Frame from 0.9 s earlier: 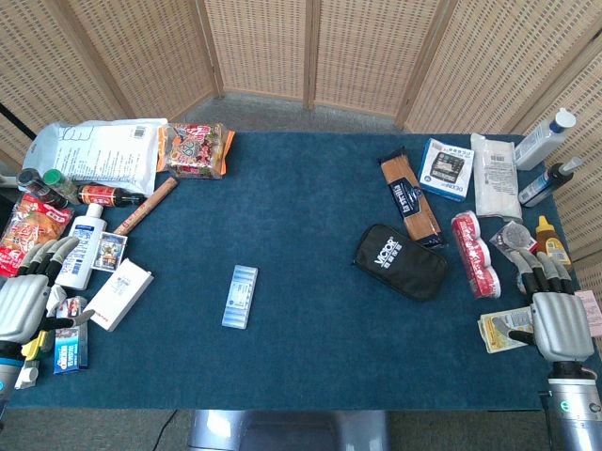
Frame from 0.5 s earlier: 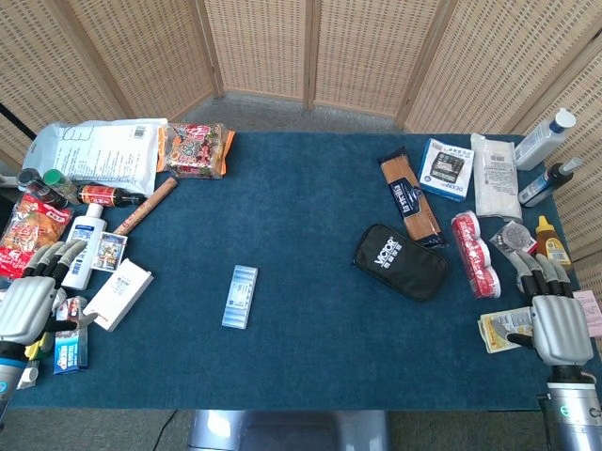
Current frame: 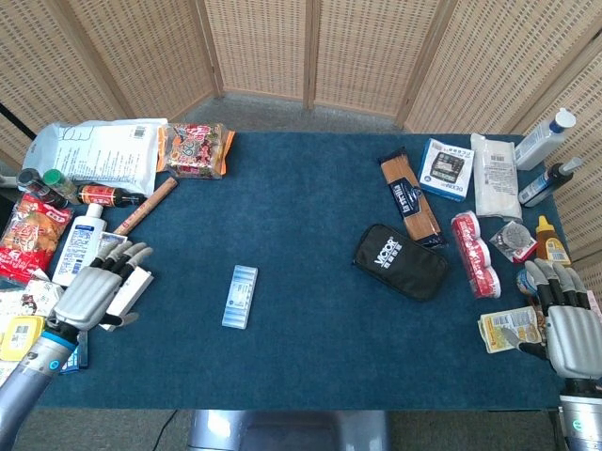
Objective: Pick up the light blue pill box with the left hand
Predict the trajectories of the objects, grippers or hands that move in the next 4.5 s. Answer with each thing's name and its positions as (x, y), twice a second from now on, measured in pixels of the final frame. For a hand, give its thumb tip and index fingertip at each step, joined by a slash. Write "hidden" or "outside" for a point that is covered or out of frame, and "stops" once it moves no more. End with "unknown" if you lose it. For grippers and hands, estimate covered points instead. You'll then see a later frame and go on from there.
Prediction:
light blue pill box: (240, 297) (240, 297) (242, 296) (255, 292) (262, 290) (262, 290) (259, 293) (256, 277) (242, 248) (222, 220)
left robot hand: (137, 316)/(152, 250) (195, 315)/(226, 262) (224, 316)/(258, 268) (247, 310)/(279, 262) (262, 307)/(293, 257) (264, 309)/(295, 259) (260, 311)/(289, 261) (254, 293)/(275, 249) (240, 266)/(250, 221) (224, 241)/(226, 190)
right robot hand: (503, 330)/(527, 262) (527, 343)/(561, 276) (538, 349)/(576, 283) (546, 353)/(589, 290) (552, 357)/(600, 295) (556, 359)/(600, 298) (556, 359)/(600, 298) (547, 356)/(592, 294) (537, 352)/(581, 289) (530, 350)/(572, 287)

